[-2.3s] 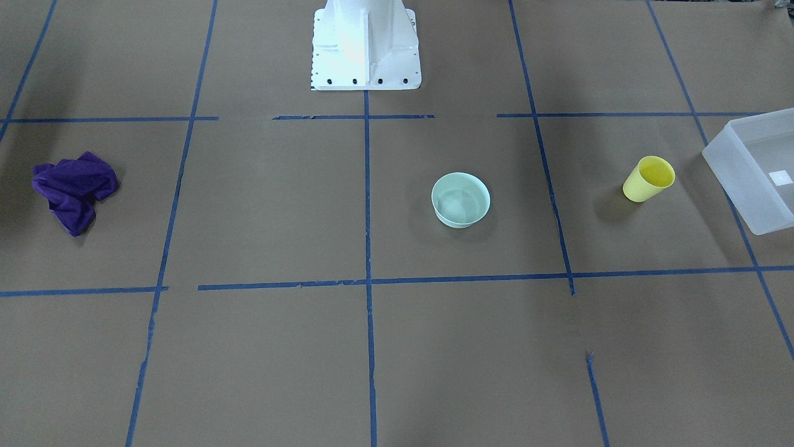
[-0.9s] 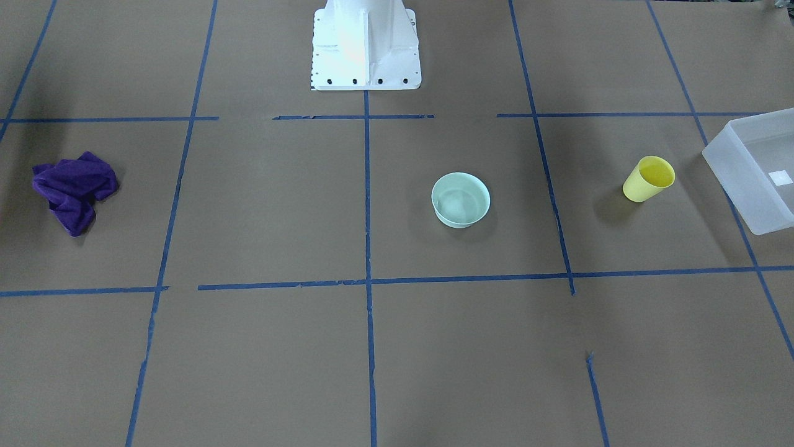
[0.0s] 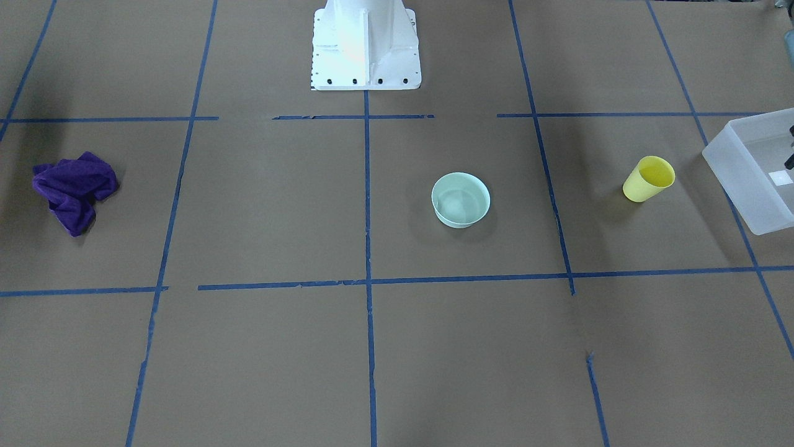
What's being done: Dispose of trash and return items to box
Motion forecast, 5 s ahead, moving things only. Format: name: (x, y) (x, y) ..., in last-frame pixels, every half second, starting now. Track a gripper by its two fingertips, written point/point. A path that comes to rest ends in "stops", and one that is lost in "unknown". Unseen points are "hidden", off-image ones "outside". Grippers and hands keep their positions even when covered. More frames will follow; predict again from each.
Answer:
yellow cup: (649, 179) (649, 179) (649, 179) (651, 177) (663, 173) (710, 155) (747, 142) (762, 140) (775, 138) (770, 139) (766, 141)
robot's left gripper: (786, 191)/(736, 169) (714, 188)/(686, 180) (691, 186)/(668, 181) (674, 184)/(662, 182) (678, 174)/(677, 173) (747, 152)/(746, 151) outside outside outside (777, 143)/(775, 142) (785, 151)/(762, 139)

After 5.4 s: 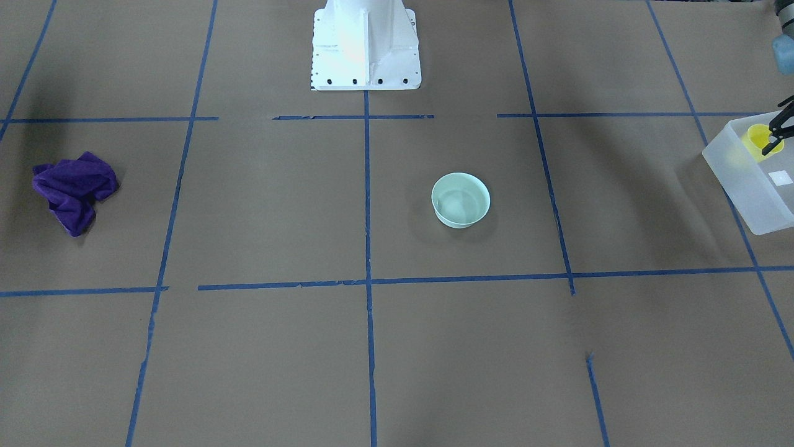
purple cloth: (74, 190) (74, 190) (73, 190) (62, 190) (50, 190) hidden hidden hidden hidden hidden hidden
robot's left gripper: outside/(764, 155) outside/(769, 166) outside/(770, 169) outside/(770, 170) outside/(771, 171) outside/(776, 171) outside/(777, 170) outside/(777, 169) (759, 182)/(711, 168) (631, 183)/(591, 178) (522, 192)/(493, 198)
robot's right gripper: outside (40, 184)/outside (73, 177)/(34, 188) (63, 183)/(55, 185) (20, 174)/(17, 175) outside outside outside outside outside outside

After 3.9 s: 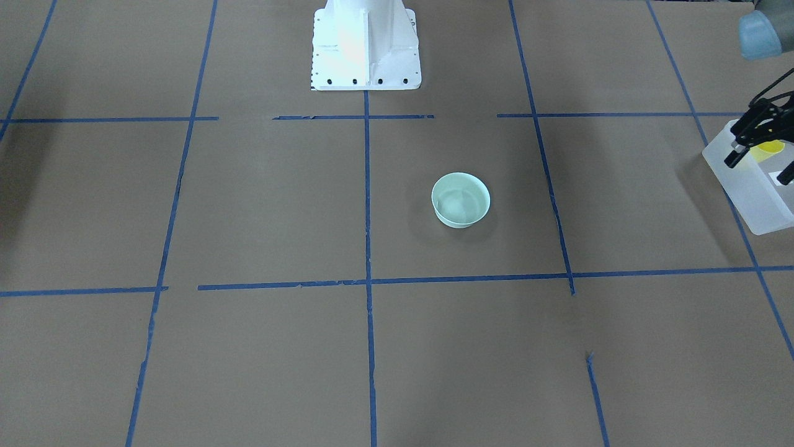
pale green bowl: (460, 200) (460, 200) (461, 201) (462, 202) (477, 202) (542, 194) (605, 186) hidden hidden hidden (787, 163)
robot's left gripper: (778, 183)/(729, 167) (649, 182)/(608, 175) (534, 191)/(503, 196) (500, 196)/(478, 202) (487, 197)/(487, 197) (533, 189)/(532, 189) (719, 186)/(718, 185) outside outside outside outside

